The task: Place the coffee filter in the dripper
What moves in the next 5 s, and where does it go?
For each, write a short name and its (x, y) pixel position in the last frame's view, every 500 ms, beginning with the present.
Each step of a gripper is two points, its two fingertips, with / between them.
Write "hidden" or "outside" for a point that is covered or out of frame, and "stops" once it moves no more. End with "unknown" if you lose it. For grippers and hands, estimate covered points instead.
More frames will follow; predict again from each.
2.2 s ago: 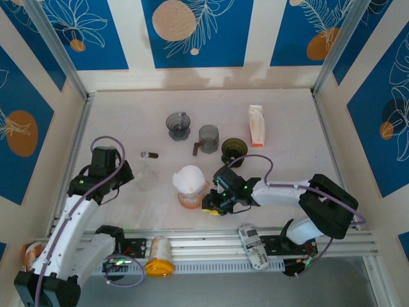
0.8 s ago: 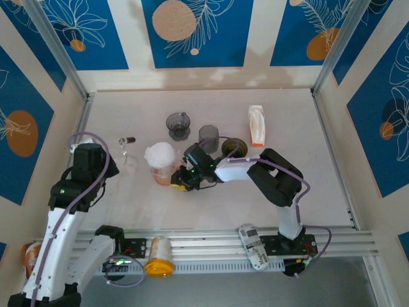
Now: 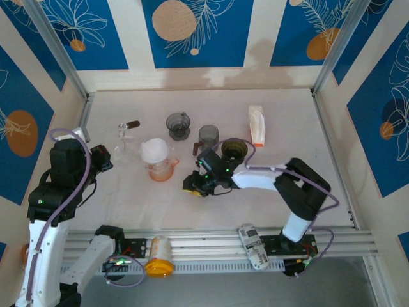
clear glass pitcher: (123, 146) (148, 148) (192, 168) (208, 186) (210, 188) stops
green coffee dripper: (234, 152) (234, 152) (234, 152) (234, 152) (234, 152) (234, 152) (238, 148) (235, 148) (216, 167) (211, 177) (208, 178)
robot's left gripper: (104, 149)/(104, 149) (127, 149)/(127, 149) (185, 164)/(185, 164) (197, 181)/(197, 181) (195, 180)/(206, 181) (179, 162)/(201, 165) (153, 161)/(174, 163) (148, 162)/(168, 166) (143, 163)/(164, 167) (144, 166)/(164, 170) (141, 166)/(162, 170)
robot's right gripper: (184, 189)/(190, 191) (219, 171)/(226, 174) (248, 170)/(256, 173) (253, 173)/(261, 176) (245, 168)/(254, 172) (241, 154)/(249, 158) (245, 153)/(246, 154) (254, 146)/(255, 147) (228, 165)/(229, 165) (222, 173)/(222, 173) (219, 175)/(222, 175)

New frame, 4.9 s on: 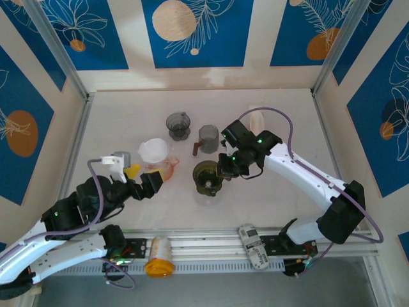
white paper coffee filter: (256, 125) (256, 125) (256, 125) (256, 125) (256, 125) (256, 125) (256, 125) (256, 125) (257, 124) (259, 125) (252, 134)
robot's left gripper: (142, 166)/(162, 170) (142, 166)/(162, 170) (142, 166)/(163, 170) (145, 167)/(167, 172) (151, 167)/(174, 172) (154, 165)/(176, 171) (154, 165)/(176, 171) (153, 165)/(176, 171) (152, 164)/(175, 170) (150, 165)/(172, 170) (147, 166)/(170, 172)
robot's right gripper: (220, 174)/(221, 175) (218, 169)/(231, 171) (248, 138)/(257, 140) (257, 119)/(261, 120) (259, 116)/(262, 117) (259, 116)/(262, 117) (259, 116)/(260, 117) (257, 116)/(259, 117) (258, 116)/(259, 116) (263, 111)/(264, 111) (249, 123)/(249, 123)

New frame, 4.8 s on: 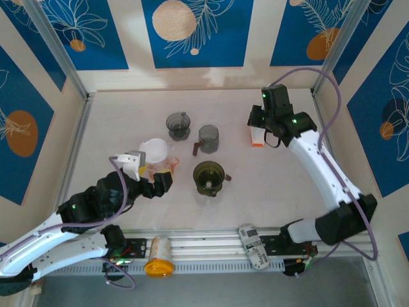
white paper coffee filter: (258, 127) (243, 144) (228, 160) (215, 173) (212, 173) (210, 173) stops
robot's left gripper: (148, 166)/(171, 171) (147, 166)/(170, 171) (151, 168)/(173, 173) (153, 169)/(175, 175) (157, 171)/(179, 177) (169, 168)/(187, 173) (191, 169)/(205, 173) (187, 173)/(199, 176) (186, 172)/(197, 176) (182, 174)/(195, 177) (185, 169)/(202, 173)
robot's right gripper: (257, 114)/(257, 114) (234, 142)/(234, 142) (223, 163)/(223, 163) (211, 164)/(211, 164) (202, 169)/(203, 169) (206, 164)/(217, 160) (222, 169)/(235, 166) (217, 166)/(229, 162) (218, 167)/(228, 163) stops

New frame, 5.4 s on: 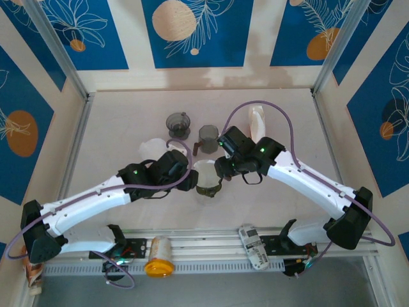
robot's left gripper: (183, 173)/(194, 176) (183, 173)/(195, 175) (183, 174)/(196, 176) (184, 174)/(197, 177) (185, 174)/(197, 177) (185, 174)/(198, 176) (185, 174)/(198, 177) (185, 172)/(201, 175) (180, 163)/(198, 166) (184, 126)/(198, 127) (195, 126)/(207, 127)
robot's right gripper: (220, 169)/(230, 166) (219, 170)/(233, 165) (209, 175)/(226, 169) (210, 179)/(226, 173) (211, 180)/(227, 173) (211, 180)/(227, 173) (214, 172)/(232, 165) (225, 166)/(243, 162) (235, 165)/(253, 163) (238, 165)/(257, 163) (243, 164)/(261, 163)

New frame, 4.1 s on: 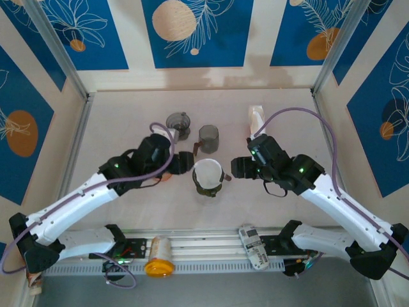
white paper coffee filter: (208, 174) (208, 174) (208, 174) (208, 174) (208, 174) (208, 174) (208, 174) (208, 174) (208, 174) (208, 173) (206, 165)
gray faceted pitcher: (208, 139) (208, 139) (208, 139) (208, 139) (210, 139) (212, 138) (211, 129) (206, 116) (196, 114) (188, 124) (183, 118)
robot's left gripper: (176, 156)/(191, 157) (188, 124)/(201, 124) (196, 128)/(208, 129) (197, 133)/(207, 134) (200, 136)/(203, 136) (203, 132)/(203, 132) (202, 123)/(202, 123) (194, 110)/(195, 110) (180, 110)/(180, 110) (173, 118)/(173, 118) (168, 115)/(169, 115)
robot's right gripper: (236, 165)/(254, 163) (239, 164)/(258, 163) (244, 164)/(263, 163) (248, 166)/(266, 166) (251, 167)/(269, 168) (249, 175)/(265, 176) (234, 199)/(246, 199) (227, 205)/(236, 206) (222, 210)/(229, 212) (217, 205)/(222, 208) (208, 198)/(213, 201)

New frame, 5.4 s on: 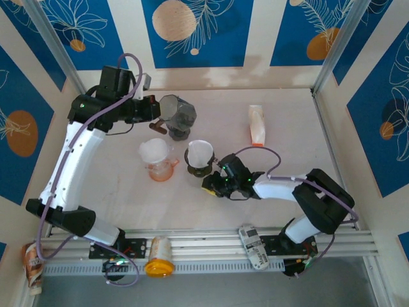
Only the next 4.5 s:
clear glass pitcher: (202, 170) (197, 158) (195, 153) stops
green coffee dripper: (199, 160) (193, 148) (191, 142) stops
white paper coffee filter: (200, 153) (194, 141) (191, 135) stops
gray faceted pitcher: (176, 113) (172, 115) (172, 122) (182, 142) (202, 178) (211, 193) stops
robot's left gripper: (159, 110)/(159, 110) (154, 109)/(154, 109) (154, 120)/(154, 120) (170, 134)/(170, 134) (198, 176)/(198, 177) (203, 184)/(203, 184) (202, 187)/(205, 189) (195, 174)/(210, 179) (155, 111)/(172, 110) (152, 114)/(165, 113)
robot's right gripper: (202, 186)/(207, 189) (196, 172)/(200, 175) (193, 166)/(198, 170) (207, 177)/(214, 181) (243, 172)/(252, 176) (246, 174)/(255, 178) (246, 174)/(255, 178) (247, 175)/(257, 179) (248, 172)/(258, 177) (250, 172)/(260, 176)

